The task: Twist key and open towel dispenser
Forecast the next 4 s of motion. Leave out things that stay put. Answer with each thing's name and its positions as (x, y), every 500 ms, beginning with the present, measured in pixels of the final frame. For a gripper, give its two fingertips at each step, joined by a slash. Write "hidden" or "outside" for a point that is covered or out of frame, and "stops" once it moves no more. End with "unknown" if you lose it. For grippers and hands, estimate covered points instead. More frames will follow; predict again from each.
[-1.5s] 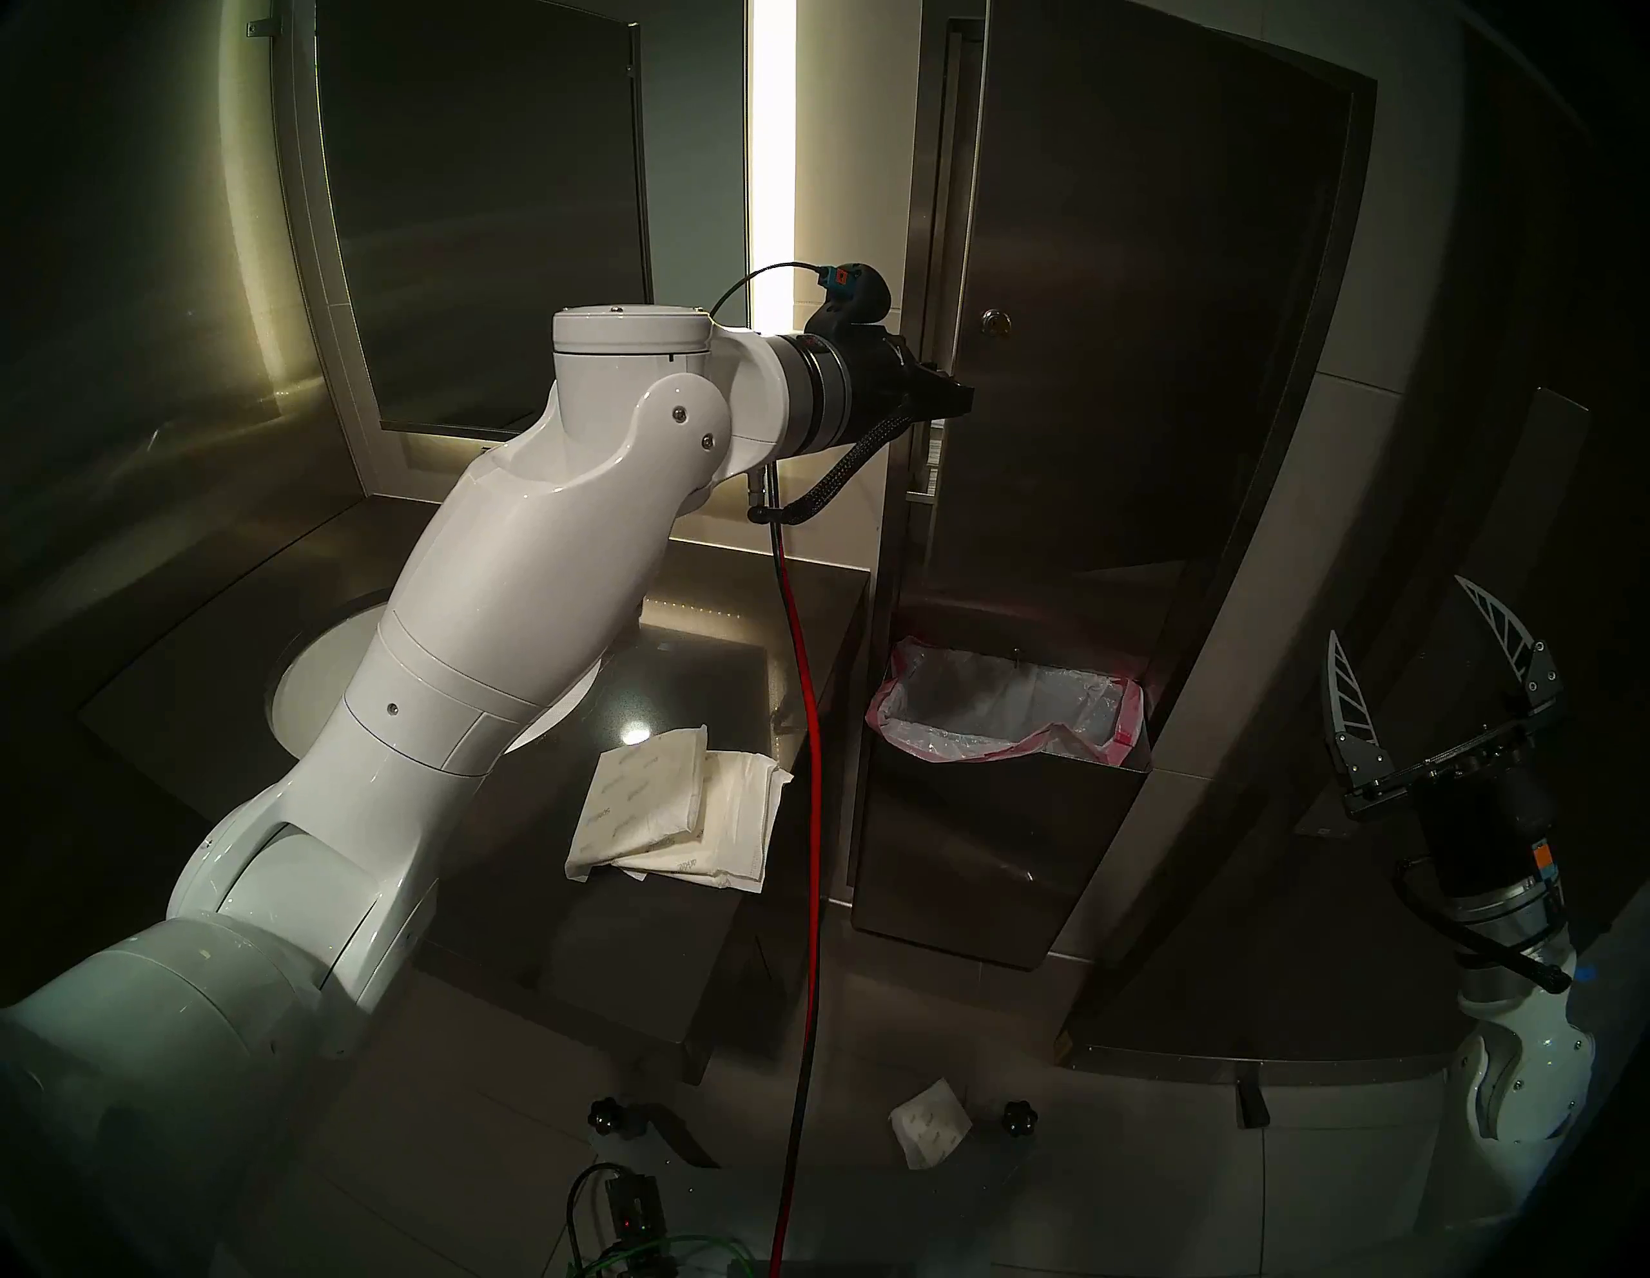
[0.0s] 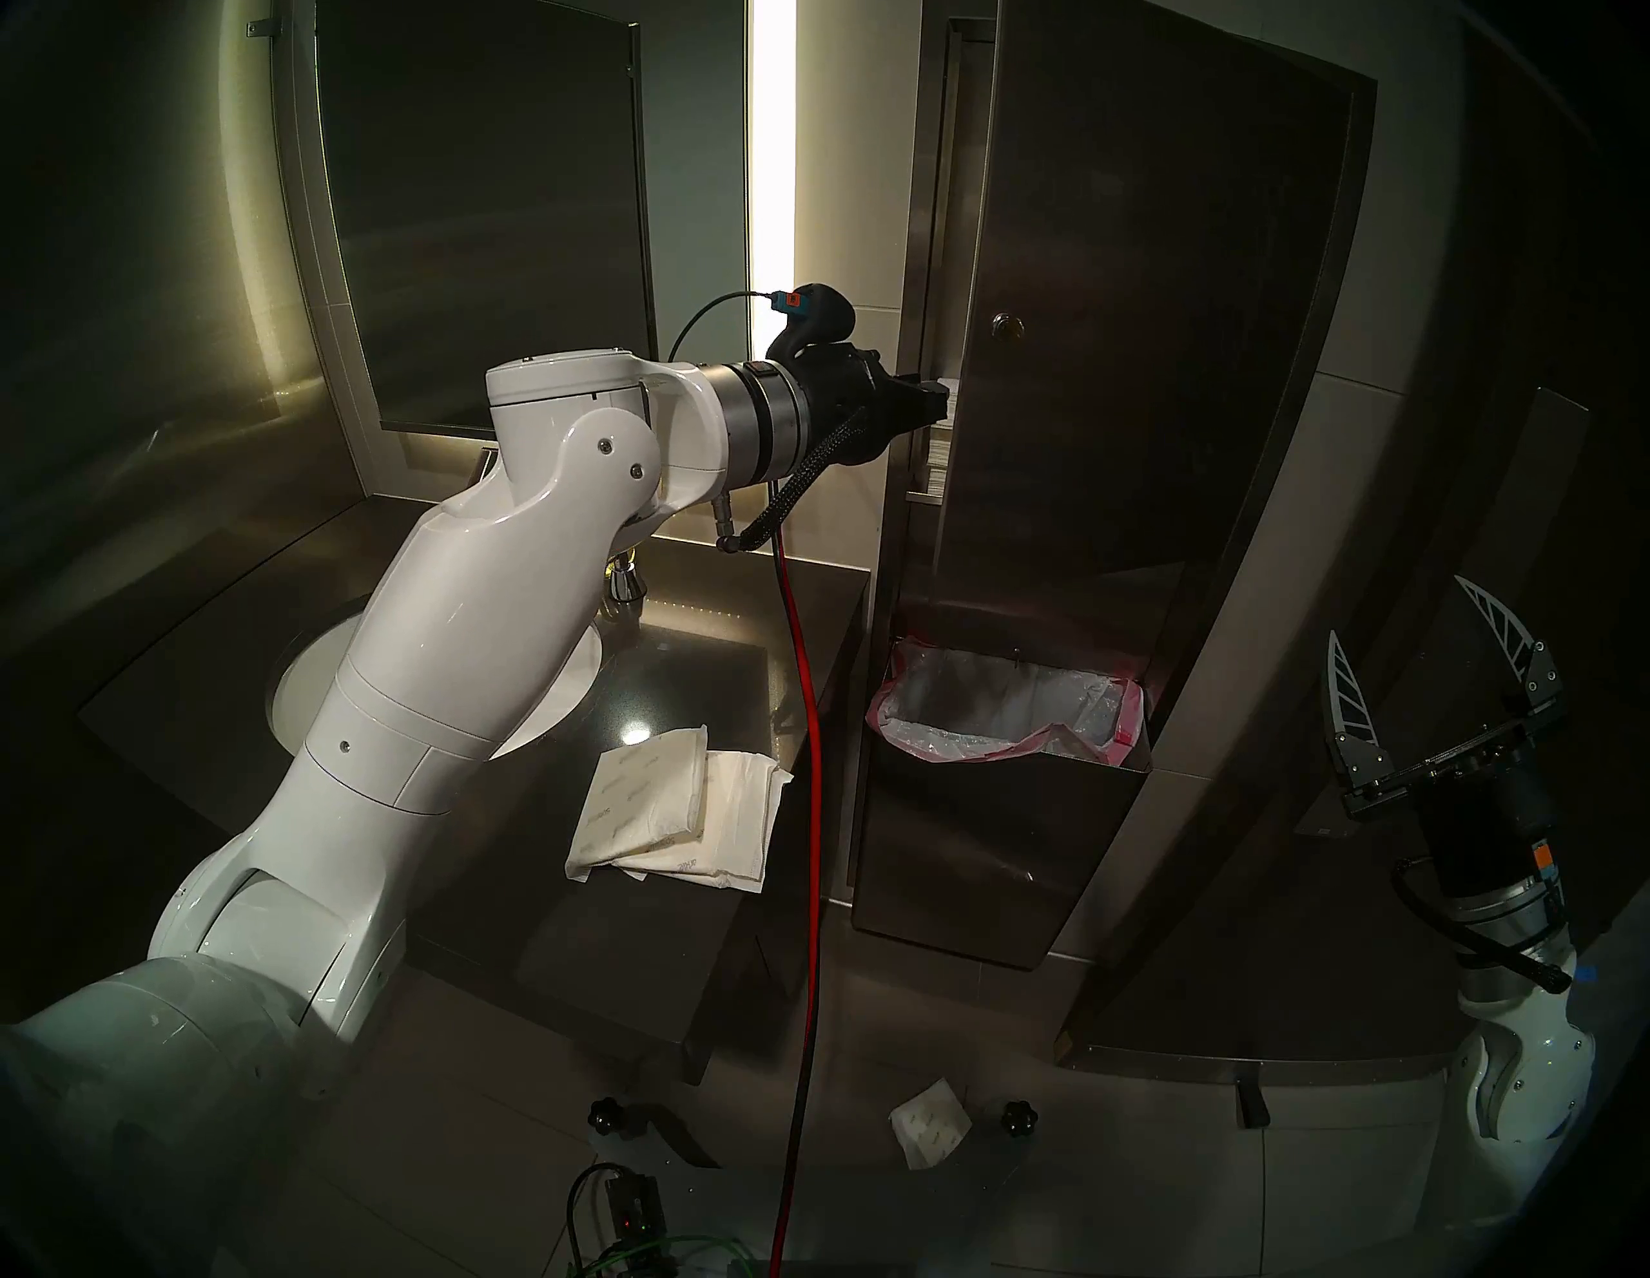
dark metal towel dispenser door: (1134, 322) (1134, 322) (1134, 322) (1150, 326) stops
robot's left gripper: (914, 389)/(918, 389) (860, 386)/(863, 386) (900, 402)/(903, 402) (958, 354)/(961, 353) (958, 340)/(961, 339) (934, 369)/(937, 369) (851, 388)/(855, 387) (832, 403)/(836, 402) (743, 393)/(746, 392)

